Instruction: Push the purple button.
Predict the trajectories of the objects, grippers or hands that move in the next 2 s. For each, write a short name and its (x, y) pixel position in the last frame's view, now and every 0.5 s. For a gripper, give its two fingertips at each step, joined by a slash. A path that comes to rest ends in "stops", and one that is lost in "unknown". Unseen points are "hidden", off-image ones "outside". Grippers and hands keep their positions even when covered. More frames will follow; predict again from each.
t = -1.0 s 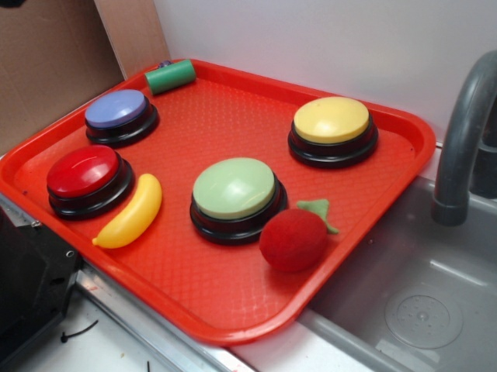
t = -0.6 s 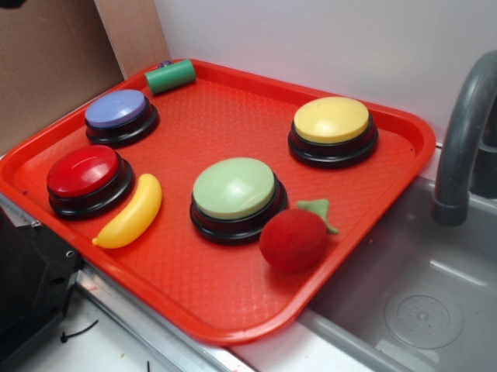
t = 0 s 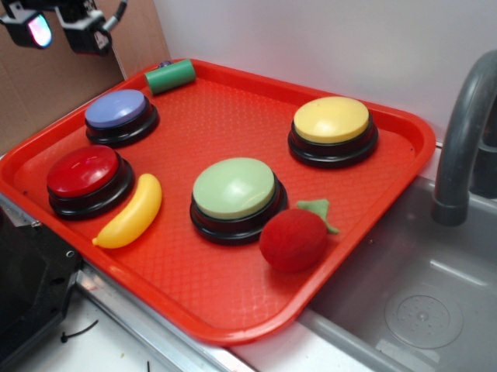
robot's right gripper: (53, 47)/(102, 53) (87, 91)/(120, 104) (110, 100)/(140, 116) (101, 102)/(133, 119) (83, 82)/(118, 96)

